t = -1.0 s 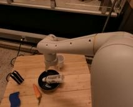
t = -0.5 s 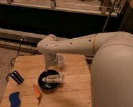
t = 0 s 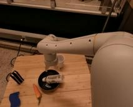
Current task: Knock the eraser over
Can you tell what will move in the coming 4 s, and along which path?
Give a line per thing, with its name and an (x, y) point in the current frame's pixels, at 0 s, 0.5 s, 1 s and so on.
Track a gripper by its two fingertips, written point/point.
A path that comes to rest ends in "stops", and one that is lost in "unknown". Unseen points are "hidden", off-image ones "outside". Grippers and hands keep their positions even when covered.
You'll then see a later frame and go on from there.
robot's right gripper: (46, 70)/(59, 69) (46, 70)/(59, 69) (45, 69)/(58, 68) (42, 61)/(45, 60) (27, 55)/(28, 54) (9, 57)/(10, 57) (1, 68)/(2, 67) (0, 78)/(1, 77) (15, 78)/(16, 78)

